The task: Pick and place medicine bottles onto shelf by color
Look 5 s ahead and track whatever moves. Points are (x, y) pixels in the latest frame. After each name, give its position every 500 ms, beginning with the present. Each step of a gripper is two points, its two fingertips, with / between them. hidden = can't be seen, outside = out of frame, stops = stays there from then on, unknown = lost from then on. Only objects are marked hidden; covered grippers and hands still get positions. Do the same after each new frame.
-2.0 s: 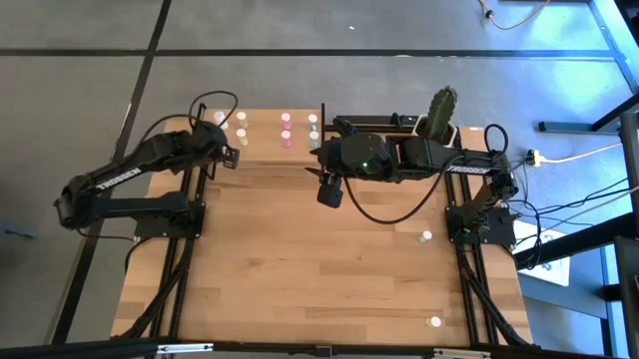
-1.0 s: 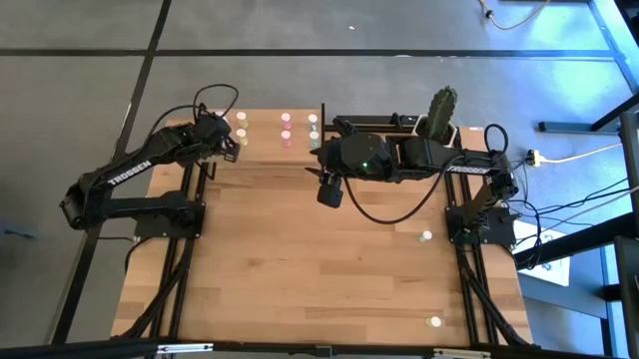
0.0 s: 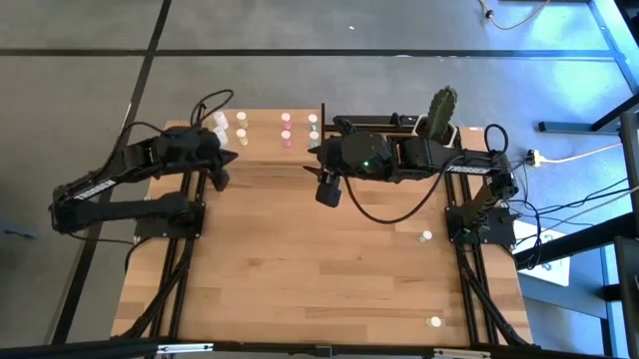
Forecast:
robot's left gripper: (237, 155)/(237, 155) (246, 170)/(246, 170) (252, 182)/(252, 182) (263, 191)/(263, 191) (270, 189)/(270, 189) (268, 179)/(268, 179) (266, 173)/(266, 173) stops
robot's right gripper: (304, 166)/(308, 151) (307, 176)/(312, 162) (352, 196)/(359, 184) (377, 207)/(387, 197) (379, 201)/(386, 189) (339, 172)/(342, 162) (317, 158)/(317, 158) (315, 152)/(315, 152) stops

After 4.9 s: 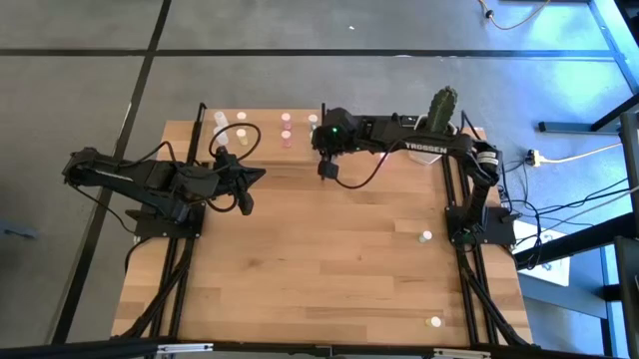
robot's right gripper: (314, 148)/(314, 148) (315, 145)/(315, 145) (316, 142)/(316, 142) (315, 143)/(315, 143) (313, 145)/(313, 145) (312, 144)/(312, 144) (314, 146)/(314, 146) (318, 148)/(318, 148) (358, 171)/(358, 171) (395, 215)/(396, 215) (401, 219)/(402, 217)

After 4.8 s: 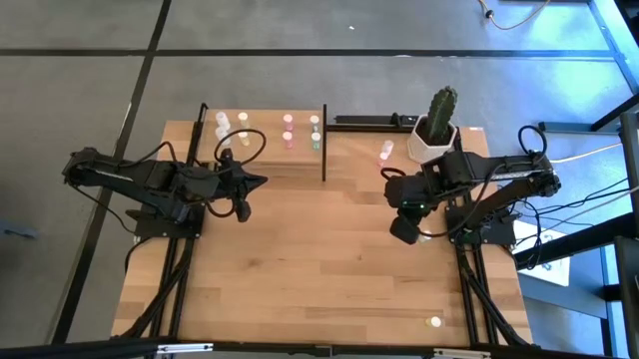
robot's right gripper: (399, 218)/(400, 217) (403, 222)/(407, 213) (414, 224)/(418, 213) (429, 231)/(438, 224) (429, 239)/(438, 232) (427, 244)/(437, 233) (425, 243)/(436, 233) (423, 239)/(433, 229) (423, 240)/(434, 230) (417, 242)/(426, 232) (419, 240)/(426, 234)

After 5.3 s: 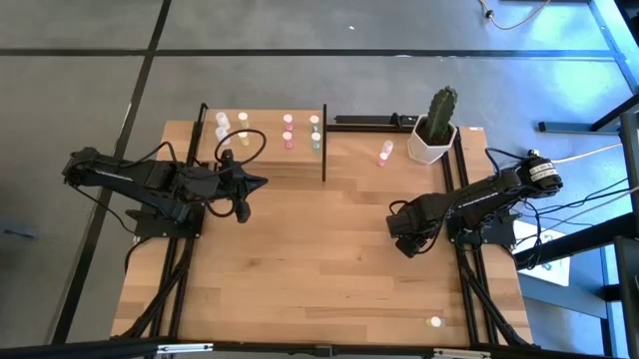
robot's right gripper: (420, 240)/(425, 234) (407, 238)/(412, 233) (378, 225)/(382, 219) (346, 221)/(348, 214) (340, 220)/(341, 213) (335, 219)/(335, 212) stops

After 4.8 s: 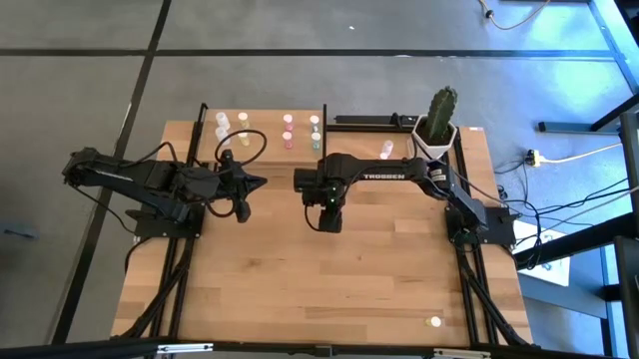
robot's left gripper: (267, 181)/(267, 181) (269, 199)/(269, 199) (265, 208)/(265, 208) (265, 206)/(265, 206) (265, 205)/(265, 205) (265, 205)/(265, 205) (265, 204)/(265, 204) (265, 204)/(265, 204) (265, 204)/(265, 204) (266, 201)/(266, 201) (266, 199)/(266, 199)
robot's right gripper: (331, 220)/(332, 210) (330, 216)/(331, 205) (328, 212)/(331, 201) (327, 211)/(333, 200) (332, 220)/(337, 210) (330, 221)/(336, 210) (330, 220)/(334, 211) (332, 218)/(334, 211) (333, 206)/(335, 199) (331, 194)/(333, 186) (334, 182)/(336, 174)

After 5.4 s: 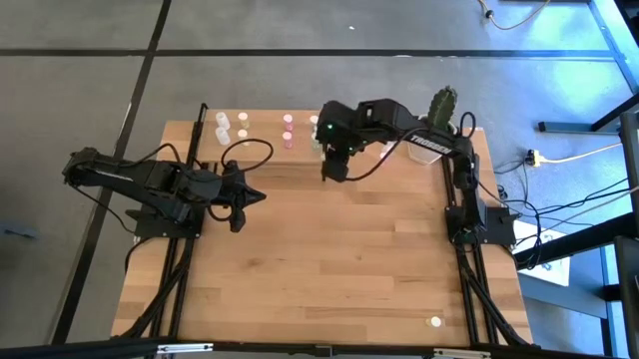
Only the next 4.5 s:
green medicine bottle with white cap: (324, 156) (313, 164) (310, 169) (310, 169) (310, 164) (307, 160) (303, 168) (298, 179) stops
robot's left gripper: (266, 197)/(266, 197) (266, 197)/(266, 197) (266, 193)/(266, 194) (264, 182)/(266, 190) (262, 175)/(266, 183) (264, 175)/(268, 183) (280, 175)/(283, 184) (286, 175)/(289, 184) stops
robot's right gripper: (328, 158)/(331, 150) (316, 165)/(318, 157) (313, 170)/(315, 162) (313, 171)/(314, 163) (309, 164)/(311, 156) (311, 161)/(312, 153) (307, 171)/(306, 163) (302, 182)/(300, 173) stops

